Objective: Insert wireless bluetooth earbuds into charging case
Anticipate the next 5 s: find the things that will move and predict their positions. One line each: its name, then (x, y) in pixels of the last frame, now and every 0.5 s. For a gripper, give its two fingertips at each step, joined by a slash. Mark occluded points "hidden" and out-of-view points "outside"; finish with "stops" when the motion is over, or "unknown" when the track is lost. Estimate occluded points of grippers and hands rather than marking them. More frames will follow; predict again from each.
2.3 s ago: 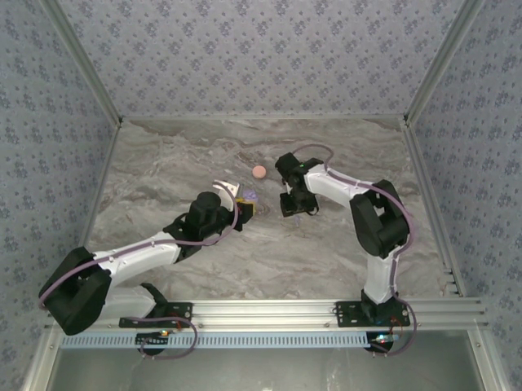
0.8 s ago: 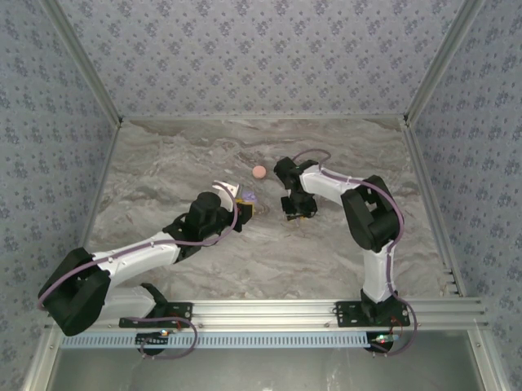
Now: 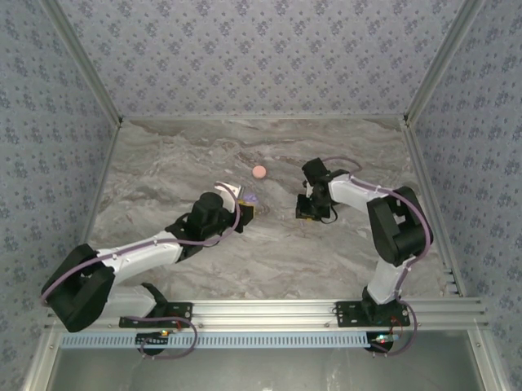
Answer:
purple round charging case: (250, 200) (256, 199) (260, 197) (263, 193) (264, 189) stops
small purple earbud: (303, 223) (288, 203) (278, 188) (270, 183) (267, 182) (265, 182) (264, 182) (264, 182) (263, 184) stops
robot's left gripper: (248, 203)/(252, 204) (253, 202)/(257, 204) (259, 199)/(262, 201) (263, 194)/(266, 196) (264, 192)/(268, 194) stops
robot's right gripper: (300, 217)/(304, 217) (286, 193)/(291, 194) (278, 179)/(282, 180) (269, 173)/(273, 174) (266, 174)/(270, 174) (263, 171)/(267, 172) (262, 173)/(266, 173) (262, 174)/(266, 174) (262, 177)/(266, 176) stops

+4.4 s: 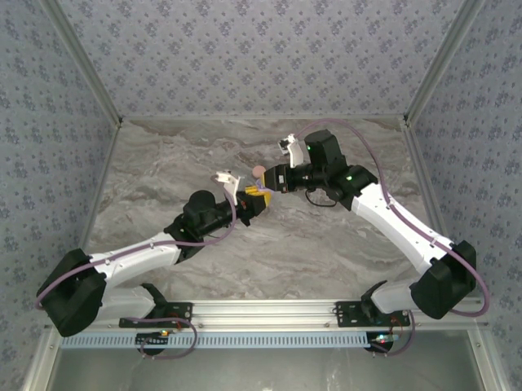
purple round charging case: (264, 187) (263, 187) (263, 187) (263, 187) (263, 188) (264, 189) (265, 190) (267, 195) (271, 200) stops
small purple earbud: (263, 185) (265, 186) (265, 187) (265, 187) (264, 188) (262, 189) hidden hidden (275, 202) stops
robot's left gripper: (264, 188)/(267, 190) (263, 189)/(267, 192) (262, 189)/(266, 192) (262, 189)/(266, 192) (262, 188)/(266, 191) (264, 191)/(267, 194) (265, 192)/(268, 195) (265, 194)/(269, 197) (269, 202)/(271, 206) stops
robot's right gripper: (262, 178)/(266, 177) (263, 179)/(267, 178) (264, 179)/(268, 178) (263, 180)/(269, 179) (262, 181)/(271, 179) (261, 182)/(269, 179) (258, 185)/(266, 182) (260, 182)/(267, 179) (269, 179)/(275, 177) (268, 188)/(273, 186) (266, 188)/(271, 187)

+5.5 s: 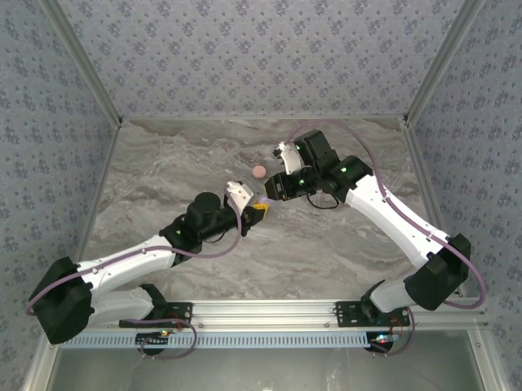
purple round charging case: (264, 200) (251, 185) hidden hidden (259, 194) stops
robot's left gripper: (262, 198)/(265, 202) (247, 187)/(251, 188) (250, 190)/(254, 189) (259, 191)/(263, 189) (255, 197)/(263, 194) (236, 189)/(253, 186) (193, 186)/(214, 186) (149, 193)/(175, 191) (150, 196)/(176, 196) (154, 189)/(179, 189) (155, 186)/(179, 187)
robot's right gripper: (265, 190)/(271, 189) (292, 183)/(299, 183) (300, 187)/(307, 187) (301, 187)/(308, 187) (302, 187)/(310, 188) (311, 188)/(324, 188) (347, 191)/(362, 191) (357, 198)/(374, 200) (363, 197)/(381, 200) (359, 191)/(376, 192) (356, 189)/(374, 190)

